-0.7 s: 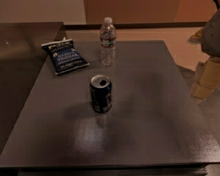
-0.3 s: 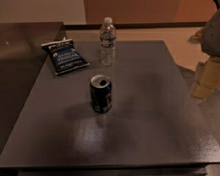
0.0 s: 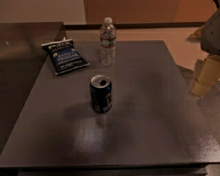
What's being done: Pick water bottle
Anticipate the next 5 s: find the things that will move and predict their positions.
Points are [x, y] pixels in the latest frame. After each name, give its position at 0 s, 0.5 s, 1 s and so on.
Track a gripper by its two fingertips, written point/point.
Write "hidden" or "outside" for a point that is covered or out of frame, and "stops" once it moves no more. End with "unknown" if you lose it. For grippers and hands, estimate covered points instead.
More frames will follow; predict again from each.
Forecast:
clear plastic water bottle: [108, 43] [108, 43] [108, 43] [108, 43] [108, 43] [108, 43] [108, 43] [108, 43] [108, 43] [109, 38] [112, 28]
robot gripper: [193, 97]/[188, 40] [176, 83]/[178, 34] [159, 73]/[166, 29] [142, 64]/[153, 24] [128, 56]/[141, 21] [117, 52]/[129, 20] [109, 50]/[121, 21] [104, 48]/[114, 25] [102, 44]/[109, 32] [103, 39]/[109, 29] [106, 27]/[111, 18]

